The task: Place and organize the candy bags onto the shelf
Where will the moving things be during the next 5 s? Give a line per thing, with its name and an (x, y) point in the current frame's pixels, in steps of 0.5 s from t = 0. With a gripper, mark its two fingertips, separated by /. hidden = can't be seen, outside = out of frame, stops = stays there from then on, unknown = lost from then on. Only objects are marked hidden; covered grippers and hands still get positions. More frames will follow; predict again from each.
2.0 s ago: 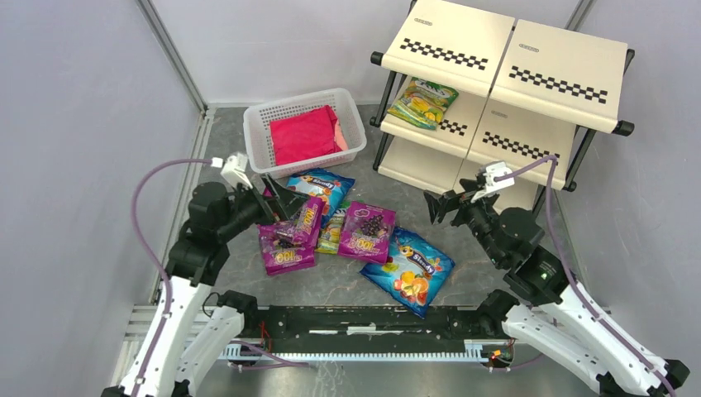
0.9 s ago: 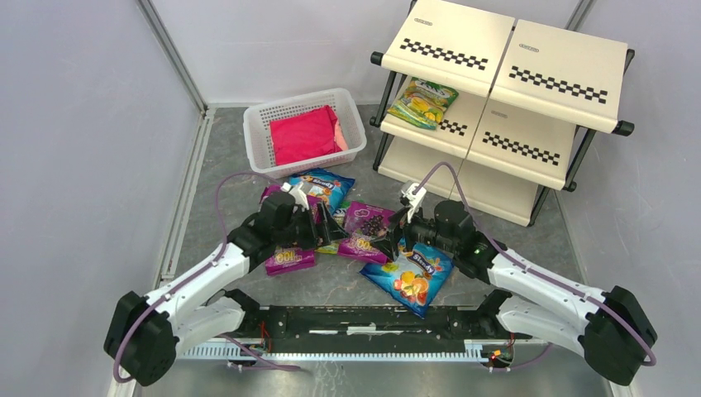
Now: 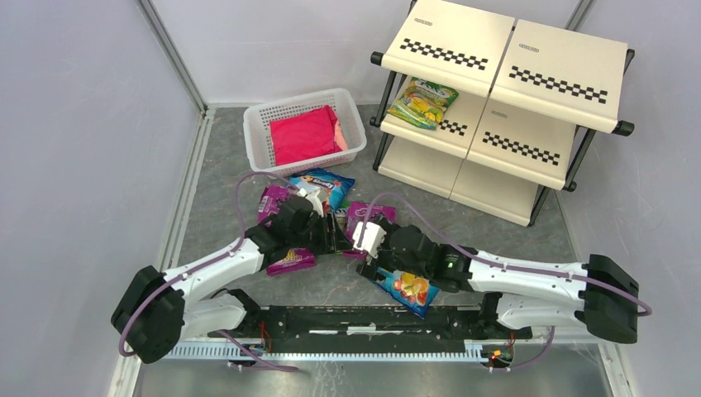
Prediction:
purple grape candy bag: (369, 230) (370, 229) (371, 229) (372, 228) (371, 228) (370, 228) (366, 228) (364, 227) (360, 225) (359, 223) (357, 204)
robot's left gripper: (342, 248)/(353, 246) (348, 247)/(348, 247) (351, 235)/(351, 235) (345, 236)/(353, 235) (348, 246)/(358, 245) (357, 243)/(357, 243) (358, 239)/(358, 239) (357, 237)/(357, 237) (355, 238)/(355, 238) (351, 229)/(359, 228) (295, 195)/(321, 193)
robot's right gripper: (361, 265)/(373, 234) (364, 266)/(374, 234) (362, 258)/(372, 227) (367, 256)/(372, 227) (367, 257)/(377, 226) (369, 266)/(375, 235) (361, 253)/(367, 225) (357, 246)/(364, 220) (352, 244)/(359, 219) (353, 241)/(359, 225) (369, 233)/(377, 220)

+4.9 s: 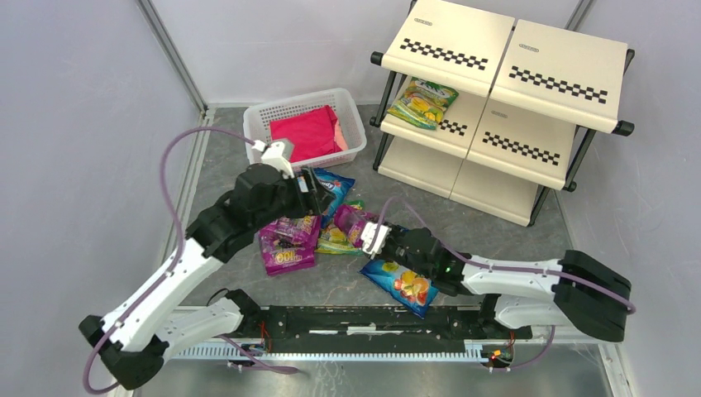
purple grape candy bag: (355, 224) (366, 144) (395, 54) (427, 22) (433, 22) (423, 17) (415, 22) (412, 27) (413, 26) (418, 24) (434, 24)
robot's left gripper: (310, 196)/(333, 195) (294, 200)/(320, 199) (305, 203)/(330, 204) (307, 205)/(332, 206) (315, 204)/(340, 206) stops
robot's right gripper: (363, 238)/(370, 224) (370, 195)/(380, 184) (394, 58)/(410, 50) (406, 24)/(419, 14) (416, 23)/(423, 14) (407, 26)/outside (394, 51)/(426, 18) (396, 48)/(427, 19) (399, 52)/(425, 26) (411, 41)/(413, 39) (432, 37)/(432, 37)

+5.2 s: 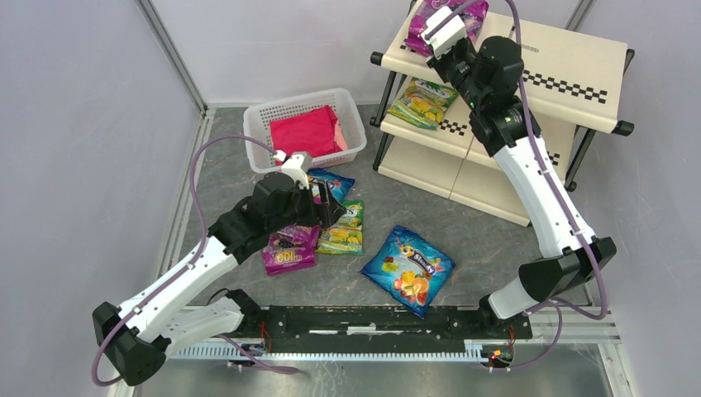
blue fruit candy bag: (407, 270) (407, 270) (407, 270) (407, 270) (407, 270) (407, 270) (413, 272) (417, 273) (397, 262) (379, 235) (369, 216)
robot's left gripper: (320, 207)/(344, 208) (320, 206)/(344, 208) (320, 206)/(344, 208) (334, 225)/(354, 226) (354, 271)/(374, 271) (361, 269)/(377, 266) (377, 260)/(377, 260) (384, 251)/(384, 251) (371, 228)/(371, 228) (362, 211)/(362, 211) (370, 208)/(370, 208)
robot's right gripper: (437, 39)/(437, 39) (432, 44)/(432, 44) (430, 63)/(460, 38) (388, 186)/(405, 159) (398, 241)/(415, 225) (401, 249)/(419, 235) (401, 251)/(420, 234) (389, 259)/(406, 241) (372, 268)/(393, 243) (365, 257)/(392, 236) (352, 251)/(380, 234)

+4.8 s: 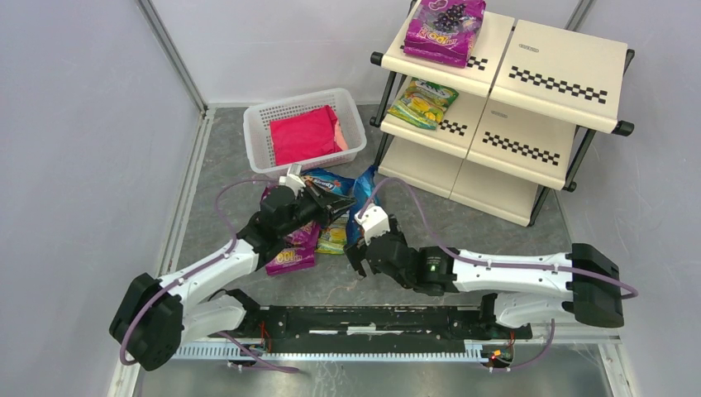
blue fruit candy bag: (361, 209) (384, 231) (395, 231) (400, 218) (406, 201) (408, 183) (415, 168) (421, 162) stops
robot's left gripper: (357, 200)/(357, 200) (385, 216)/(385, 216) (391, 217)/(391, 217) (386, 216)/(391, 205) (320, 189)/(343, 184) (293, 195)/(322, 198) (288, 200)/(317, 206) (284, 199)/(314, 204) stops
robot's right gripper: (351, 256)/(379, 237) (365, 243)/(394, 233) (383, 243)/(404, 239) (392, 246)/(401, 241) (407, 230)/(415, 224) (402, 197)/(407, 189) (416, 175)/(420, 168) (409, 178)/(421, 158) (415, 183)/(422, 170) (419, 171)/(421, 168) (417, 159)/(421, 153)

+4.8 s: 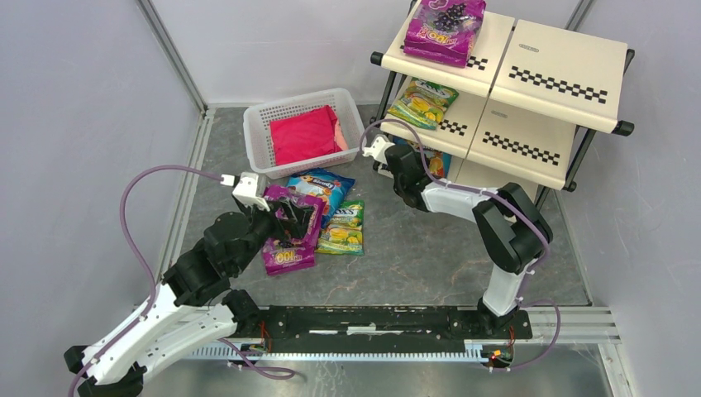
purple grape candy bag: (291, 215) (291, 215) (291, 215) (291, 215) (291, 215) (291, 215) (291, 215) (291, 215) (297, 217) (313, 222) (328, 220)
robot's left gripper: (282, 201)/(312, 205) (283, 201)/(313, 205) (283, 201)/(313, 205) (283, 201)/(313, 205) (284, 202)/(315, 205) (303, 217)/(330, 222) (289, 224)/(320, 223) (248, 205)/(277, 194) (271, 212)/(289, 202) (298, 210)/(299, 210) (315, 204)/(315, 204)
robot's right gripper: (421, 157)/(423, 154) (406, 172)/(416, 157) (414, 180)/(427, 162) (417, 168)/(423, 161) (413, 172)/(425, 156) (383, 220)/(404, 201) (360, 249)/(379, 234) (350, 254)/(363, 238) (366, 250)/(379, 235) (364, 252)/(376, 241) (359, 241)/(366, 238)

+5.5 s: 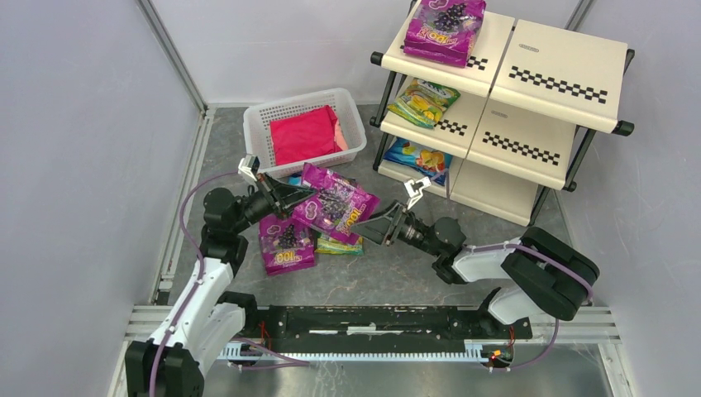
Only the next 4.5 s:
purple grape candy bag: (335, 204) (330, 197) (329, 192) (329, 186) (332, 183) (361, 187) (441, 141) (499, 69) (523, 26) (529, 29)
robot's left gripper: (316, 190)/(316, 190) (312, 184)/(312, 184) (308, 177)/(308, 177) (305, 173)/(305, 173) (305, 172)/(305, 172) (289, 178)/(302, 166) (273, 196)/(294, 186) (272, 201)/(294, 193) stops
robot's right gripper: (349, 227)/(352, 222) (334, 219)/(337, 210) (328, 213)/(332, 203) (336, 206)/(340, 194) (331, 195)/(336, 189) (352, 199)/(357, 195) (423, 167)/(433, 161) (537, 88)/(554, 86) (492, 54)/(506, 50) (527, 38)/(540, 33)

